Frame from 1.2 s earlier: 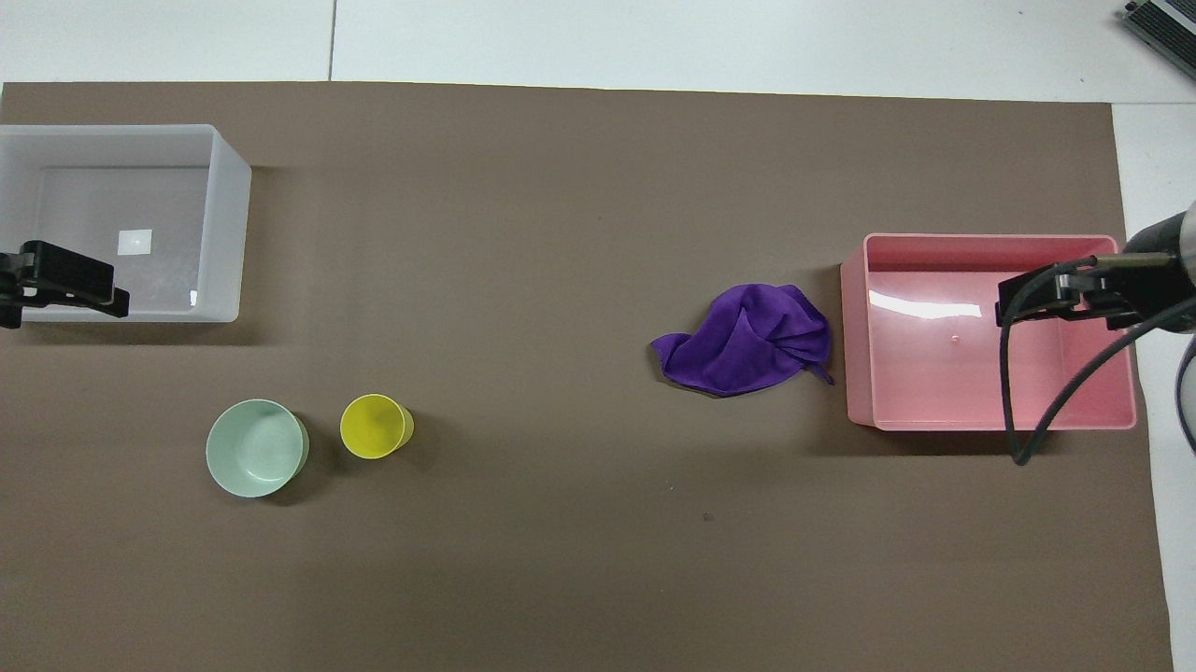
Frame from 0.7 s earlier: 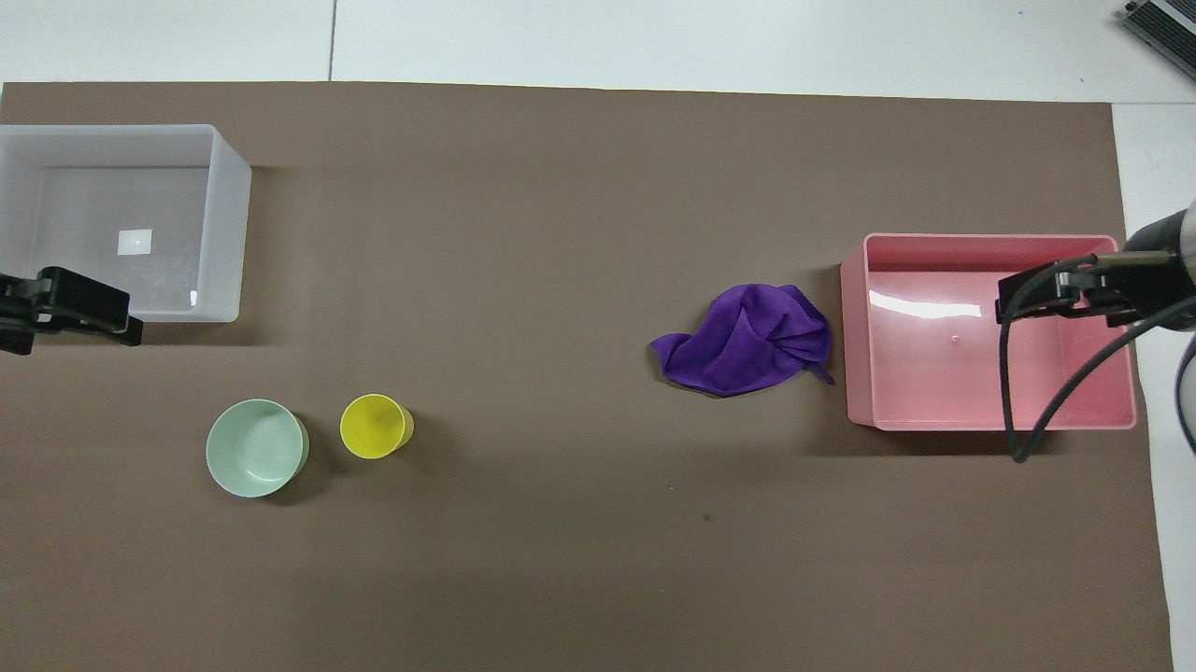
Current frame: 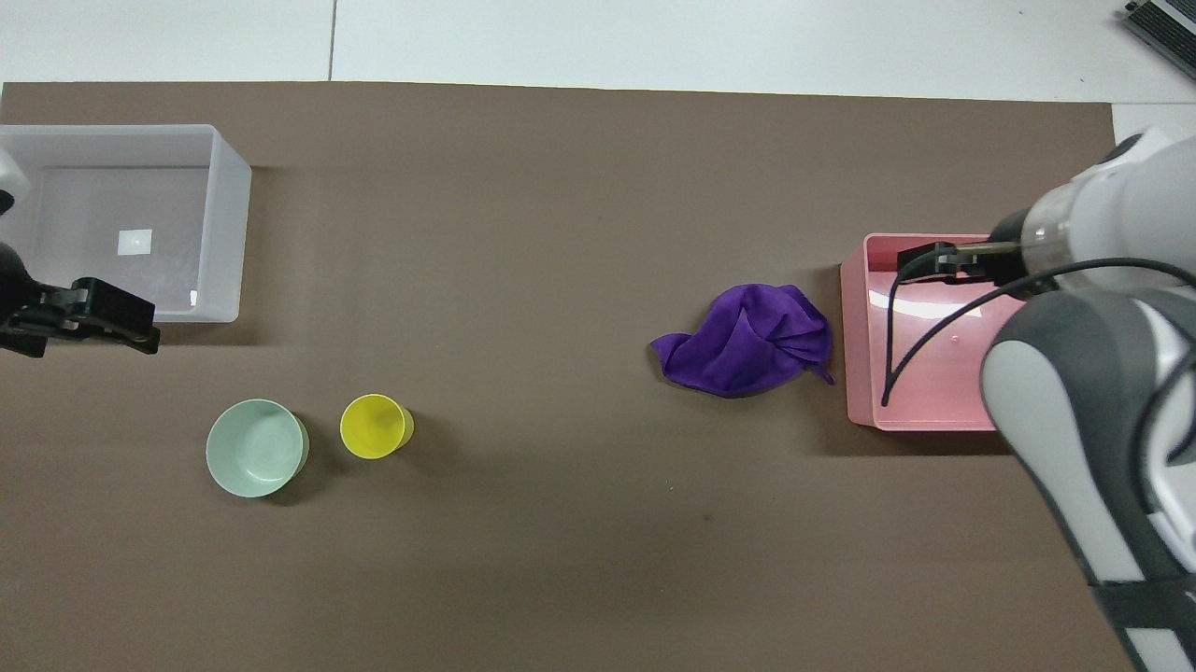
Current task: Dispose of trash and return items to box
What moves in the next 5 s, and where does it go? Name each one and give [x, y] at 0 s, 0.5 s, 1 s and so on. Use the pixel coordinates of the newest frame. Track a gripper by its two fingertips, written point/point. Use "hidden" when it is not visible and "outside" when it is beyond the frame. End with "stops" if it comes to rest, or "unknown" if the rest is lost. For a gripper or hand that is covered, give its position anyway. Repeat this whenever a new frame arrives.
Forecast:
pale green bowl: [256, 448] [256, 448] [256, 448] [255, 452] [244, 463] [172, 414] [67, 278] [120, 245] [145, 241] [146, 240] hidden
purple cloth: [747, 340] [747, 340] [747, 340] [747, 339] [748, 337] [785, 323] [906, 327] [982, 335] [980, 349] [960, 353] [949, 355]
robot's left gripper: [147, 341]/[41, 346] [183, 404]/[102, 418] [227, 435]/[162, 444] [244, 464]/[195, 470] [213, 471]/[212, 471] [129, 424]/[128, 424] [27, 282]/[26, 282] [89, 261]/[88, 262] [111, 260]/[98, 264] [105, 211]/[40, 227] [273, 288]/[195, 298]
robot's right gripper: [993, 276]/[906, 275] [857, 286]/[784, 287] [822, 311]/[754, 316] [787, 319]/[725, 323] [766, 320]/[747, 320] [801, 300]/[798, 300] [936, 306]/[932, 305] [1029, 317]/[1025, 315] [1015, 330]/[1011, 329] [1035, 332]/[988, 318] [1072, 311]/[984, 289]

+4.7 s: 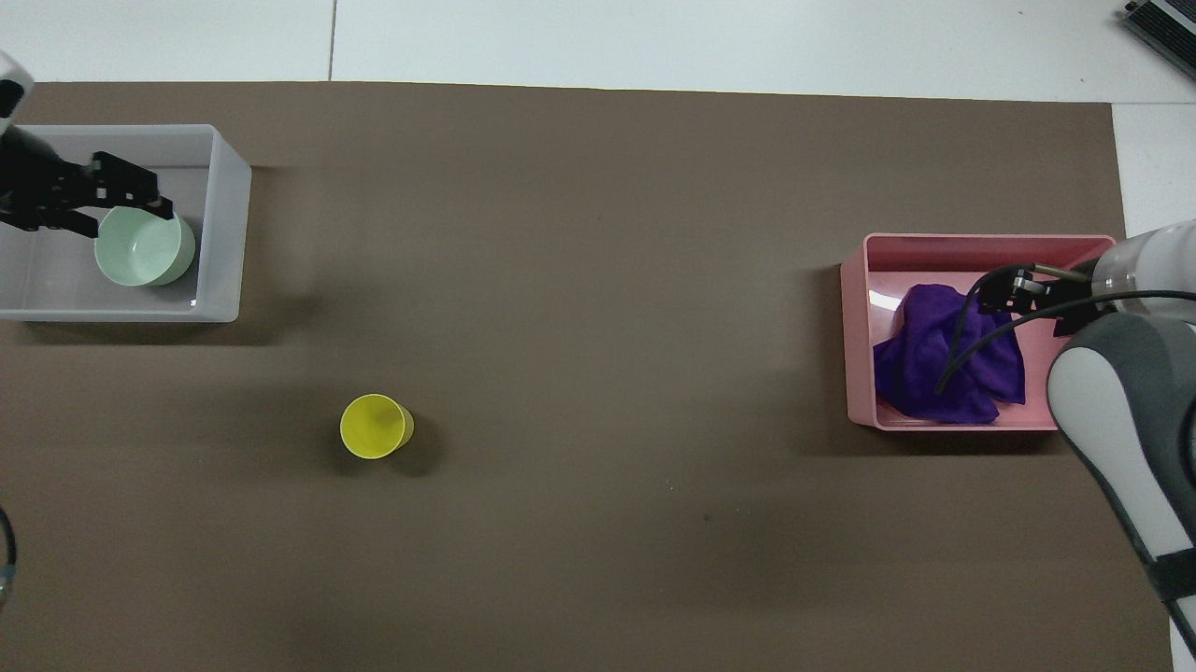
yellow cup: [376, 426] [376, 426] [374, 430] [360, 438] [273, 368] [91, 244] [113, 238] [137, 240] stops
robot's left gripper: [182, 215]/[110, 232] [310, 353]/[233, 358] [371, 443]/[310, 442] [348, 434]/[345, 434] [245, 370]/[241, 371] [68, 254]/[64, 255] [101, 240]/[98, 241] [111, 257]/[107, 258] [121, 233]/[66, 250] [107, 188]/[22, 205] [153, 239]/[53, 246]
robot's right gripper: [1060, 325]/[986, 304] [1079, 306]/[989, 284] [1107, 292]/[1009, 275] [1136, 284]/[1034, 266] [1136, 283]/[1033, 266] [1109, 278]/[1005, 265] [1108, 303]/[1004, 290] [1092, 303]/[987, 293] [1091, 316]/[986, 306] [1102, 317]/[997, 305] [1105, 317]/[1000, 305]

